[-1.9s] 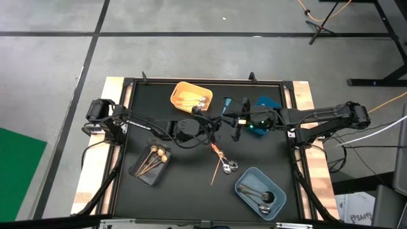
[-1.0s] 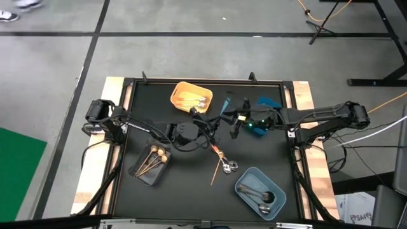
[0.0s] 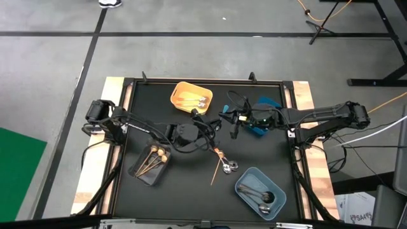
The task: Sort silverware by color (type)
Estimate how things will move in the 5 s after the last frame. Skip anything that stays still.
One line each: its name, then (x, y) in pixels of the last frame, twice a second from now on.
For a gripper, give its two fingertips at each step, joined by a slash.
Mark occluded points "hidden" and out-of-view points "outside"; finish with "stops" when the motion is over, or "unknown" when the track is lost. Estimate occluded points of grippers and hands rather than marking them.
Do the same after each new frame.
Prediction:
blue-handled spoon: (224, 114) (227, 111) (256, 98) (259, 103) (262, 109) (265, 114) (266, 116) stops
left gripper: (221, 119)/(221, 122) (223, 114)/(226, 119) (219, 117)/(223, 122) (219, 117)/(223, 122) (219, 117)/(223, 122) (219, 118)/(223, 122) (219, 118)/(223, 122) (221, 124)/(224, 128) (222, 139)/(223, 144) (218, 154)/(217, 163) (216, 160)/(216, 170)
right gripper: (219, 113)/(219, 115) (223, 108)/(222, 110) (253, 94)/(252, 95) (257, 100)/(257, 102) (261, 107)/(262, 108) (265, 113)/(267, 114) stops

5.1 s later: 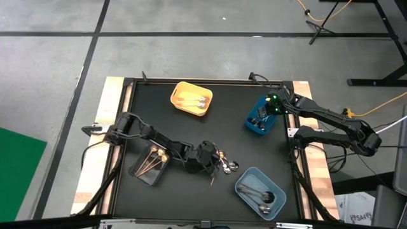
gold spoon: (217, 167) (218, 168) (217, 164) (216, 161) (216, 158) (216, 156) (214, 154) (205, 150) (172, 146) (162, 153) (153, 160)
large silver spoon: (224, 160) (225, 160) (225, 156) (225, 153) (225, 149) stops
orange-handled spoon: (224, 157) (225, 157) (225, 154) (225, 152) (224, 148) stops
orange-handled spoon: (221, 159) (222, 159) (222, 156) (221, 154) (221, 150) stops
left gripper: (216, 161)/(216, 170) (216, 159)/(215, 169) (215, 157)/(215, 166) (215, 155)/(214, 164) (215, 153)/(214, 162) (214, 155)/(214, 160) (212, 155)/(213, 157) (205, 149)/(204, 151) (172, 145)/(172, 148) (162, 152)/(163, 154) (153, 159)/(154, 161)

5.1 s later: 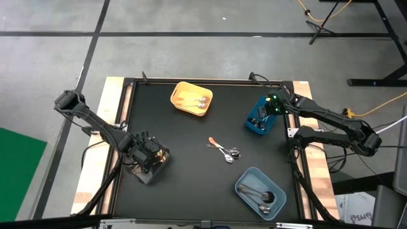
gold spoon: (151, 161) (149, 161) (146, 163) stops
left gripper: (151, 160)/(152, 162) (148, 160)/(151, 163) (145, 160)/(150, 165) (150, 157)/(155, 162) (155, 154)/(161, 160) (162, 147)/(167, 154) stops
right gripper: (262, 114)/(268, 117) (262, 114)/(268, 117) (262, 114)/(268, 117) (254, 112)/(257, 115) (246, 109)/(246, 113) (233, 124)/(233, 128) (226, 137)/(226, 142) (226, 143)/(227, 149) (226, 146)/(227, 151) stops

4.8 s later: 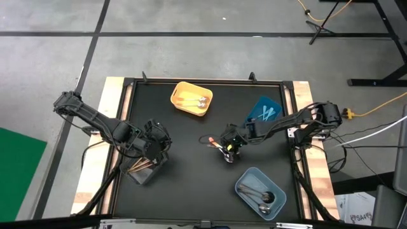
large silver spoon: (225, 149) (223, 150) (222, 150) (221, 151) (221, 151) (220, 152) (220, 154) (234, 159) (246, 173) (252, 184) (254, 188)
orange-handled spoon: (224, 148) (223, 149) (221, 149) (219, 149) (217, 150) (219, 154) (221, 158) stops
left gripper: (163, 145)/(168, 151) (163, 145)/(168, 151) (168, 146)/(172, 153) (174, 147)/(177, 154) (180, 148)/(181, 155) (187, 149)/(188, 155) (194, 149)/(194, 155) stops
right gripper: (225, 148)/(226, 153) (225, 149)/(225, 152) (222, 149)/(222, 152) (219, 149)/(220, 151) (217, 149)/(218, 151) (218, 150)/(219, 153) (220, 152)/(220, 154) (234, 158)/(235, 160) (248, 171)/(248, 174) (254, 183)/(254, 185) (257, 187)/(257, 189)

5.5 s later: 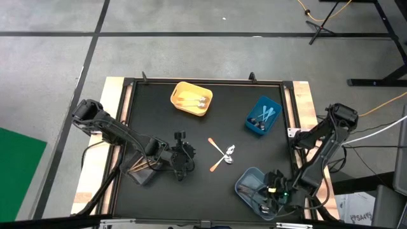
right gripper: (260, 189)/(260, 191) (259, 190)/(259, 192) (259, 188)/(259, 194) (260, 188)/(259, 194) (258, 183)/(258, 189) (251, 173)/(251, 179) (239, 159)/(240, 165) (228, 150)/(230, 155) (223, 154)/(226, 159) stops

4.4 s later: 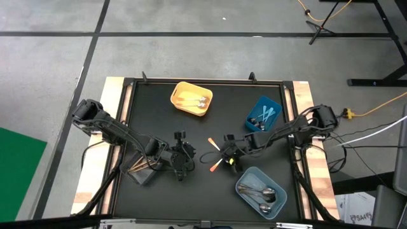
orange-handled spoon: (223, 158) (222, 158) (223, 158) (219, 157) (214, 157) (197, 141) (193, 105) (193, 99) stops
left gripper: (196, 149)/(196, 154) (196, 149)/(196, 154) (196, 149)/(196, 154) (196, 149)/(196, 154) (195, 148)/(195, 153) (184, 140)/(184, 145) (179, 134)/(179, 139) stops
right gripper: (223, 155)/(226, 160) (222, 155)/(226, 160) (223, 156)/(225, 159) (220, 156)/(222, 158) (215, 156)/(216, 157) (198, 140)/(199, 142) (193, 101)/(193, 103) (191, 94)/(191, 96) (191, 98)/(191, 100) (193, 101)/(193, 103) (195, 101)/(195, 103)

